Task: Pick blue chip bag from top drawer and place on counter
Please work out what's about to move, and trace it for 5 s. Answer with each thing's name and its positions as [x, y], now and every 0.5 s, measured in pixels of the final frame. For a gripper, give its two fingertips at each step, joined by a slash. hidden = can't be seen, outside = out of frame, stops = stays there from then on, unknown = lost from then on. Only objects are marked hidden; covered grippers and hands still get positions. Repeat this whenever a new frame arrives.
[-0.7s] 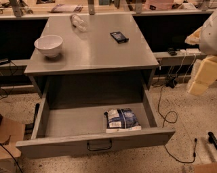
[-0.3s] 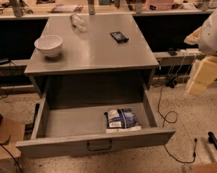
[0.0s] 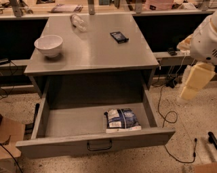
blue chip bag: [122, 121] [122, 121] [122, 121] [122, 121] [122, 121] [122, 121] [122, 121] [122, 121] [123, 119] [125, 112] [131, 94]
robot gripper: [181, 101]/[177, 47] [174, 104]/[171, 52] [165, 107]/[165, 61] [154, 111]/[158, 72] [141, 118]/[147, 86] [128, 125]/[136, 100] [123, 127]/[132, 106] [122, 128]/[131, 109] [124, 123]/[129, 112] [127, 112]/[128, 109] [133, 93]/[134, 89]

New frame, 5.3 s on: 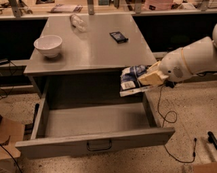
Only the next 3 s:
blue chip bag: [136, 80] [135, 55] [125, 35] [116, 39] [106, 46] [100, 47] [94, 49]
robot gripper: [139, 80]/[140, 76] [139, 54]/[140, 51] [131, 34]/[131, 31] [119, 38]/[120, 35] [108, 44]/[109, 41] [102, 49]/[105, 42] [96, 54]/[101, 42]

